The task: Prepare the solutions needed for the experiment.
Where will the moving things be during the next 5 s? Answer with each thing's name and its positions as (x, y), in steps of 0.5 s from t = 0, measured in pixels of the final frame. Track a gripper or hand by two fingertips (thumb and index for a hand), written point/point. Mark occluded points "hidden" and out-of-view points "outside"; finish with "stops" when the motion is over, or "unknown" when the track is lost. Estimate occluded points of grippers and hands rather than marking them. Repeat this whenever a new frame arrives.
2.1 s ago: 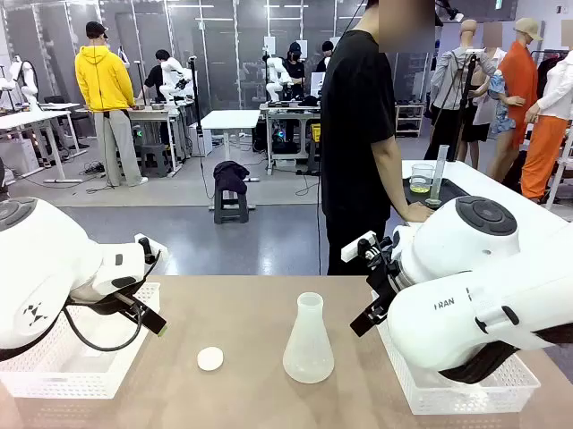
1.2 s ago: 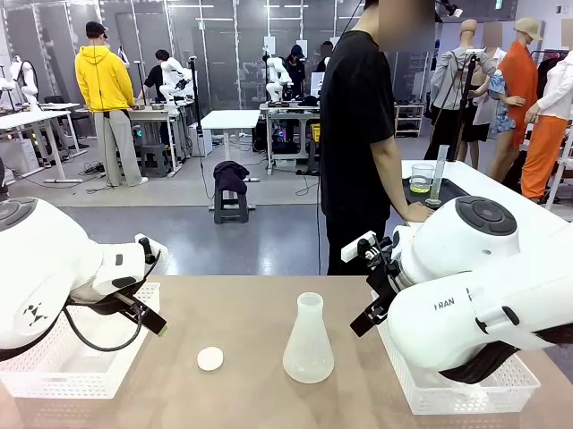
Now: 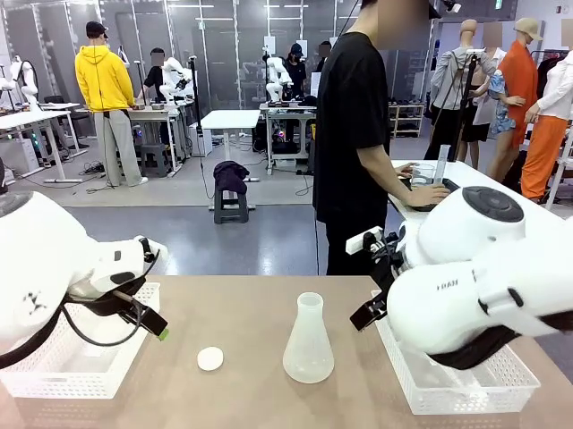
plastic graduated cylinder: (438, 177) (438, 177) hidden hidden hidden (402, 165) (358, 165) (304, 167) (268, 174) (254, 187) (247, 200)
clear beaker with handle: (422, 178) (422, 178) hidden hidden hidden hidden (387, 170) (341, 176) (312, 183) (308, 196) (311, 209)
hand on the left: (440, 186)/(449, 190) (431, 183)/(442, 189) (430, 187)/(440, 194) (430, 190)/(438, 197) (424, 184)/(431, 191) (402, 176)/(406, 184) (359, 175)/(360, 185) (306, 178)/(305, 190) (272, 184)/(269, 198) (260, 197)/(255, 212) (253, 211)/(247, 227)
hand on the right: (410, 175)/(417, 164) (410, 177)/(421, 170) (410, 176)/(421, 170) (410, 176)/(421, 170) (409, 172)/(420, 168) (401, 169)/(418, 166) (377, 168)/(395, 171) (335, 171)/(349, 183) (307, 177)/(320, 194) (301, 190)/(317, 207) (302, 202)/(322, 217)
robot's left gripper: (161, 335)/(132, 318) (122, 302)/(97, 309) (92, 254)/(83, 275) (104, 266)/(98, 288) (99, 267)/(92, 290) stops
robot's right gripper: (391, 309)/(358, 327) (407, 284)/(370, 287) (417, 224)/(392, 246) (408, 219)/(392, 248) (409, 218)/(392, 247) (418, 228)/(423, 264) (419, 239)/(438, 273) (419, 238)/(437, 272) (426, 274)/(455, 305) (422, 312)/(451, 341) (420, 333)/(449, 361)

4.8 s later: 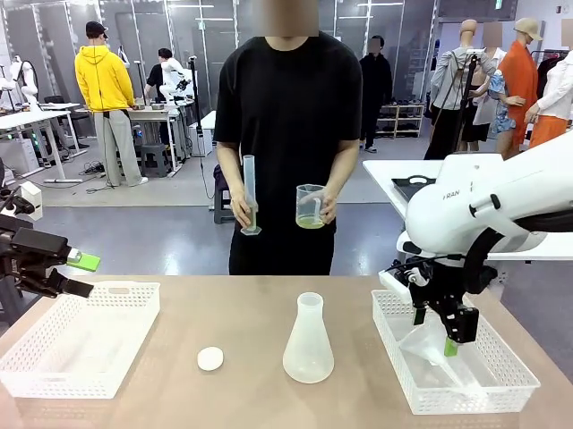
translucent plastic funnel: (431, 348) (430, 346) (429, 344) (429, 342) (426, 326) (421, 286) (423, 249) (427, 227) (418, 225) (372, 222) (318, 216)
plastic graduated cylinder: (250, 196) (242, 206) (234, 217) (227, 228) (235, 225) (247, 226) (247, 229) (238, 230) stops
clear beaker with handle: (311, 206) (311, 212) (312, 217) (312, 222) (309, 227) (314, 233) (311, 239) (301, 242) stops
hand on the left: (256, 207)/(250, 223) (249, 217)/(243, 234) (242, 228)/(236, 246) (235, 238)/(229, 258) (244, 235)/(239, 257) (257, 235)/(251, 259) (256, 238)/(250, 263) (248, 240)/(240, 266) stops
hand on the right: (303, 200)/(321, 215) (301, 205)/(324, 220) (300, 209)/(326, 225) (298, 214)/(329, 230) (298, 218)/(322, 239) (303, 225)/(327, 245) (301, 230)/(324, 251) (290, 231)/(313, 253) stops
robot's right gripper: (420, 326)/(449, 355) (422, 342)/(445, 365) (426, 348)/(435, 357) (430, 347)/(431, 348) (430, 338)/(432, 339) (421, 286)/(423, 288) (424, 250)/(425, 252) (428, 228)/(428, 230) (428, 229)/(428, 231) (362, 220)/(362, 222) (305, 215)/(305, 217)

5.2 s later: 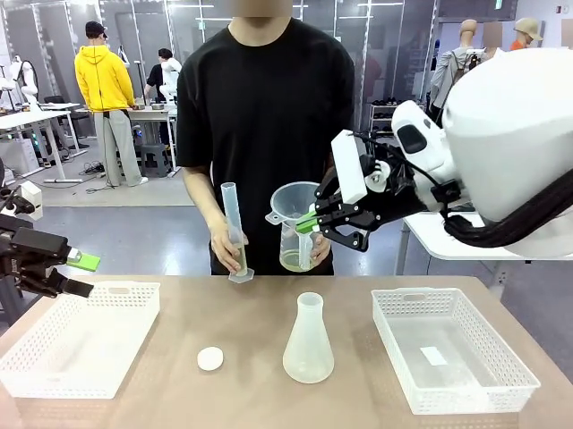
translucent plastic funnel: (296, 214) (301, 228) (309, 242) (311, 254) (307, 264) (306, 274) (308, 282) (309, 287) stops
clear beaker with handle: (299, 243) (300, 243) (302, 243) (304, 244) (304, 245) (304, 245) (303, 245) (303, 244) (304, 241) (305, 238) (310, 238)
hand on the right: (287, 232)/(312, 255) (288, 232)/(313, 255) (290, 232)/(314, 255) (292, 233)/(316, 255) (293, 234)/(317, 255) (292, 234)/(317, 256) (291, 233)/(316, 256) (290, 233)/(316, 255) (288, 231)/(316, 252) (286, 230)/(316, 250) (290, 228)/(322, 250)
robot's right gripper: (299, 225)/(299, 228) (303, 240)/(303, 243) (308, 251)/(308, 253) (313, 263)/(313, 266) (308, 275)/(308, 278) (305, 288)/(305, 290) (305, 288)/(306, 301) (305, 287)/(306, 305) (305, 287)/(306, 307) (305, 287)/(306, 307) (303, 280)/(304, 297)

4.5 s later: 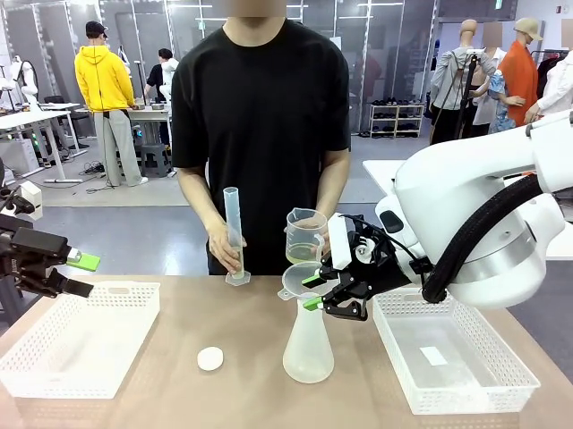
plastic graduated cylinder: (235, 236) (235, 238) (235, 240) (235, 247) (235, 255) (235, 263) (233, 261) (233, 258) (232, 255) (232, 252) (231, 249)
clear beaker with handle: (305, 238) (310, 238) (314, 238) (330, 240) (345, 243) (361, 245) (363, 245) (365, 244) (366, 243) (365, 243) (361, 242)
hand on the left: (245, 243)/(240, 267) (245, 242)/(240, 267) (244, 240)/(241, 267) (235, 246)/(236, 269) (225, 252)/(231, 271) (216, 257)/(226, 273) (215, 255)/(225, 271) (215, 251)/(225, 268) (216, 246)/(225, 264) (215, 243)/(224, 262) (215, 240)/(223, 259)
hand on the right: (286, 230)/(316, 250) (290, 228)/(322, 250) (293, 226)/(328, 249) (308, 233)/(347, 245) (323, 240)/(366, 240) (338, 248)/(385, 236) (341, 251)/(383, 234) (343, 253)/(380, 232) (344, 250)/(377, 229) (343, 249)/(374, 227) (343, 250)/(368, 225)
robot's right gripper: (305, 287)/(306, 307) (303, 280)/(304, 297) (350, 243)/(350, 257) (456, 251)/(458, 264) (460, 254)/(462, 268) (477, 289)/(477, 298) (477, 329)/(477, 324) (452, 301)/(455, 284) (446, 295)/(449, 278) stops

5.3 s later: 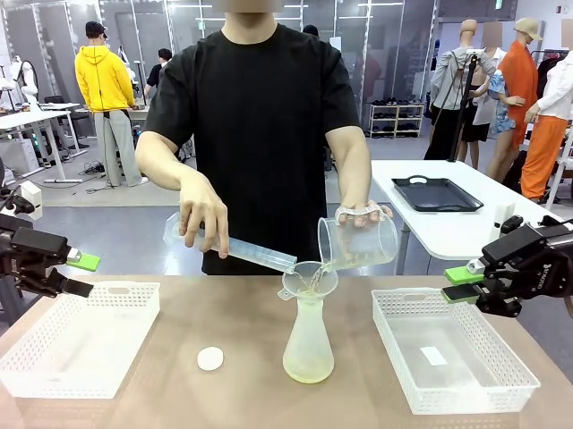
plastic graduated cylinder: (230, 247) (231, 242) (235, 240) (238, 243) (219, 240) (212, 239) (219, 240) (256, 229) (324, 221) (373, 262) (403, 287)
clear beaker with handle: (358, 241) (350, 240) (346, 239) (354, 237) (329, 246) (324, 239) (321, 239) (349, 234) (404, 236) (427, 281) (442, 309)
hand on the left: (214, 239)/(223, 256) (217, 232)/(227, 250) (220, 230)/(231, 248) (222, 237)/(231, 254) (229, 243)/(224, 262) (223, 242)/(220, 261) (229, 242)/(229, 262) (259, 231)/(262, 239) (326, 219)/(332, 237) (374, 257)/(378, 276) (395, 277)/(398, 297)
hand on the right: (343, 251)/(362, 223) (342, 253)/(346, 223) (340, 250)/(343, 225) (329, 240)/(374, 230) (306, 240)/(344, 255) (303, 231)/(341, 248) (300, 231)/(339, 246) (328, 232)/(370, 235) (381, 229)/(425, 234) (404, 268)/(453, 272) (417, 289)/(470, 293)
robot's right gripper: (447, 295)/(450, 278) (447, 295)/(450, 278) (447, 295)/(450, 278) (447, 295)/(450, 278) (448, 295)/(450, 278) (443, 294)/(446, 268) (408, 270)/(403, 246) (368, 266)/(354, 246) (358, 265)/(340, 247) stops

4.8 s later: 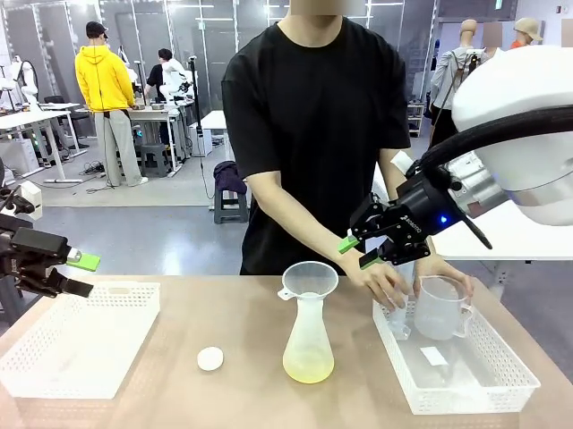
translucent plastic funnel: (310, 288) (310, 288) (310, 288) (310, 288) (310, 288) (310, 287) (310, 285) (309, 276) (305, 258) (303, 242) (340, 227)
hand on the left: (403, 280)/(405, 300) (384, 273)/(387, 291) (323, 263)/(323, 276) (229, 261)/(223, 272) (203, 273)/(196, 287) (214, 275)/(207, 289) (225, 276)/(218, 290) (229, 277)/(223, 290) (226, 277)/(220, 290) (219, 276)/(214, 290) (217, 275)/(212, 290)
hand on the right: (417, 291)/(469, 295) (417, 286)/(470, 290) (384, 271)/(419, 279) (330, 254)/(338, 268) (323, 256)/(330, 271) (327, 260)/(335, 274) (341, 268)/(349, 281) (347, 271)/(354, 284) (342, 272)/(348, 285) (335, 272)/(341, 284) (333, 272)/(339, 283)
robot's right gripper: (358, 264)/(340, 249) (351, 259)/(330, 249) (344, 276)/(323, 270) (339, 286)/(318, 280) (332, 288)/(320, 286) (325, 290)/(325, 290) (327, 289)/(326, 289) (327, 280)/(326, 280) (319, 261)/(318, 261) (319, 243)/(318, 242) (347, 231)/(346, 231)

